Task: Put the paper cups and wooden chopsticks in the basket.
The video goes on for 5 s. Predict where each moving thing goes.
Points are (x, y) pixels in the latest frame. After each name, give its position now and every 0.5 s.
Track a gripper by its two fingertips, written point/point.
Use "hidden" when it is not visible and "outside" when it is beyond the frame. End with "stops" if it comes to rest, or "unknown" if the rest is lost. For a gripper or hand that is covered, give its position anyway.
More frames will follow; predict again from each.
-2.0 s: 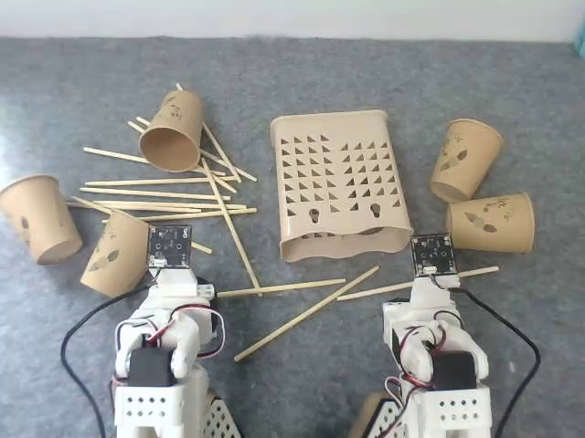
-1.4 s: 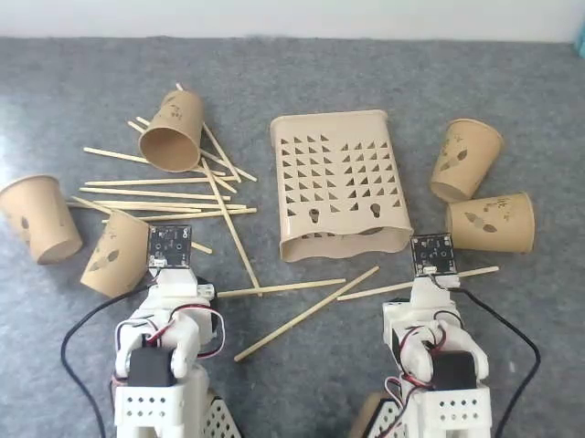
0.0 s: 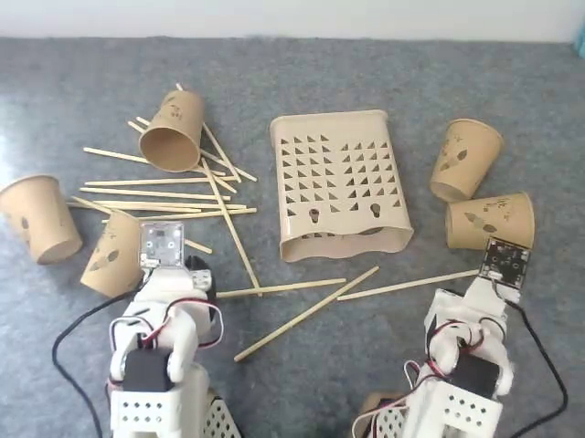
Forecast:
beige plastic basket: (340, 184) (340, 184) (340, 184) (338, 183) (335, 180) (342, 180) (342, 165) (344, 138) (348, 113) (346, 109) (346, 108)
left gripper: (181, 258)/(194, 256) (228, 251)/(271, 260) (248, 242)/(298, 251) (257, 230)/(300, 239) (263, 215)/(298, 228) (274, 215)/(289, 223) (270, 171)/(280, 175) (269, 116)/(280, 118) (277, 90)/(300, 91) (273, 87)/(327, 86) (245, 72)/(316, 71)

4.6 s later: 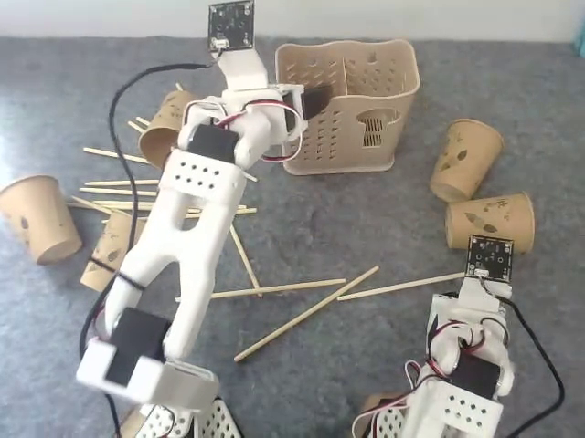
brown paper cup: (491, 223) (491, 223) (491, 223) (491, 223) (491, 223) (491, 223) (487, 221) (466, 213) (444, 204) (422, 194) (413, 190)
brown paper cup: (465, 160) (465, 160) (465, 160) (465, 160) (465, 160) (465, 160) (462, 158) (450, 153) stops
left gripper: (272, 87)/(333, 85) (226, 84)/(299, 84) (146, 143)/(221, 144) (130, 196)/(191, 189) (140, 210)/(198, 201) (150, 221)/(206, 212) (158, 222)/(217, 214) (163, 224)/(222, 216) stops
right gripper: (463, 297)/(452, 294) (463, 299)/(452, 297) (474, 307)/(463, 308) (516, 296)/(503, 292) (537, 261)/(517, 250) (558, 235)/(534, 219) (567, 242)/(546, 222) (527, 228)/(502, 211) (494, 212)/(470, 200) (461, 196)/(438, 190) (447, 187)/(427, 184)

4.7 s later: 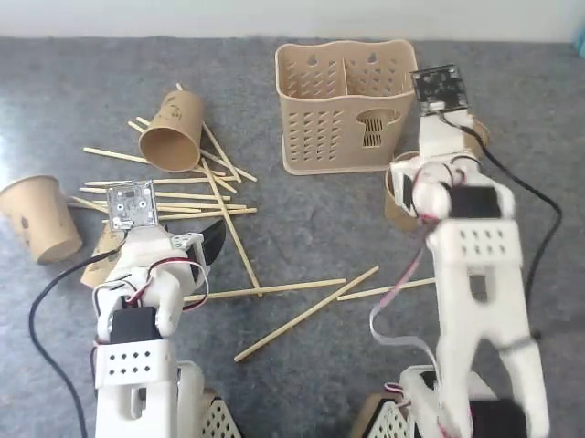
brown paper cup: (413, 191) (412, 189) (411, 188) (410, 186) (422, 140) (414, 78) (401, 50) (392, 62) (384, 75) (378, 85) (378, 85)
brown paper cup: (453, 155) (453, 155) (453, 155) (453, 155) (453, 155) (453, 155) (453, 155) (453, 155) (453, 155) (452, 158) (444, 175)
right gripper: (448, 189)/(425, 185) (446, 186)/(428, 183) (444, 184)/(430, 180) (442, 182)/(432, 177) (459, 135)/(449, 131) (458, 78)/(448, 74) (450, 51)/(439, 47) (482, 68)/(465, 61) (514, 85)/(492, 75) (534, 104)/(508, 91) (506, 129)/(482, 119)

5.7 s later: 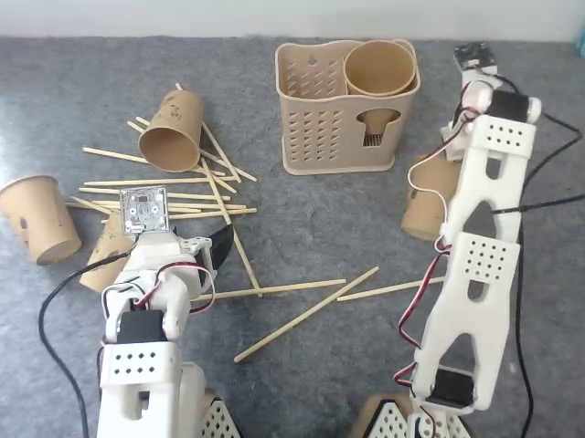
brown paper cup: (433, 198) (437, 203) (439, 206) (439, 206) (436, 211) (427, 221) (419, 232) (419, 245) (419, 256) stops
right gripper: (466, 164)/(445, 159) (479, 176)/(458, 168) (497, 186)/(474, 177) (509, 197)/(483, 189) (499, 199)/(475, 192) (474, 202)/(455, 198) (449, 206)/(434, 205) (447, 225)/(431, 225) (453, 247)/(435, 247) (472, 260)/(444, 258) (483, 236)/(457, 231)

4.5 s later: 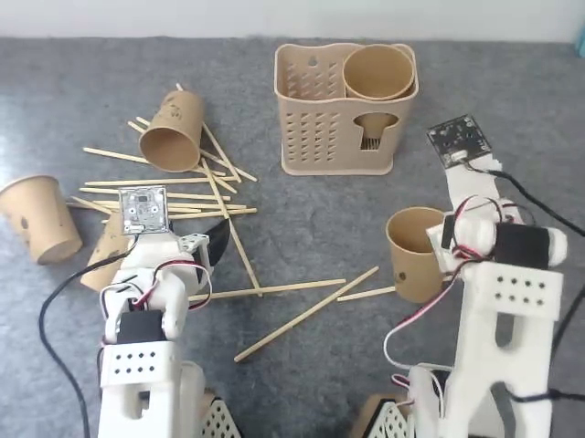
brown paper cup: (419, 254) (416, 255) (403, 259) (403, 260) (403, 261) (402, 263) (404, 246) (411, 153) (411, 76) (385, 57) (384, 64)
right gripper: (472, 260)/(444, 258) (483, 236)/(457, 231) (462, 235)/(437, 229) (464, 229)/(439, 223) (455, 237)/(435, 232) (446, 245)/(432, 240) (441, 233)/(431, 230) (455, 145)/(444, 141) (459, 70)/(448, 67) (428, 51)/(418, 48) (428, 57)/(415, 54)

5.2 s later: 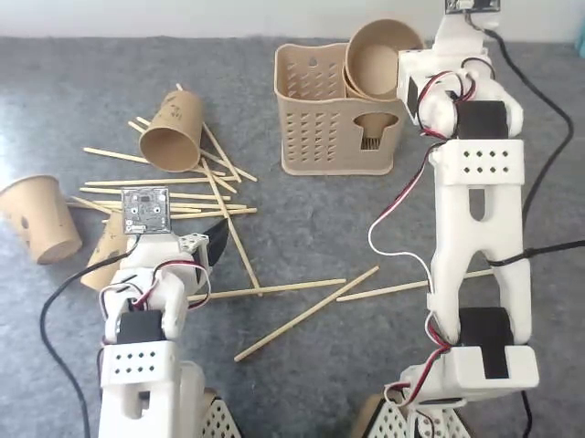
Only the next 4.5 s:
brown paper cup: (383, 67) (377, 80) stops
brown paper cup: (122, 254) (122, 254) hidden hidden hidden hidden (127, 268) (161, 273) (167, 210) (259, 105)
left gripper: (173, 225)/(228, 217) (173, 225)/(228, 217) (151, 217)/(207, 206) (130, 208)/(186, 195) (121, 211)/(166, 200) (119, 222)/(147, 216) (117, 234)/(127, 232) (133, 237)/(142, 236) (132, 180)/(141, 178) (218, 72)/(228, 71)
right gripper: (428, 59)/(414, 57) (477, 63)/(443, 57) (467, 148)/(436, 144) (457, 233)/(428, 232) (443, 269)/(415, 271) (425, 272)/(399, 277) (408, 276)/(382, 284) (408, 276)/(382, 284) (414, 274)/(388, 281) (414, 274)/(388, 282)

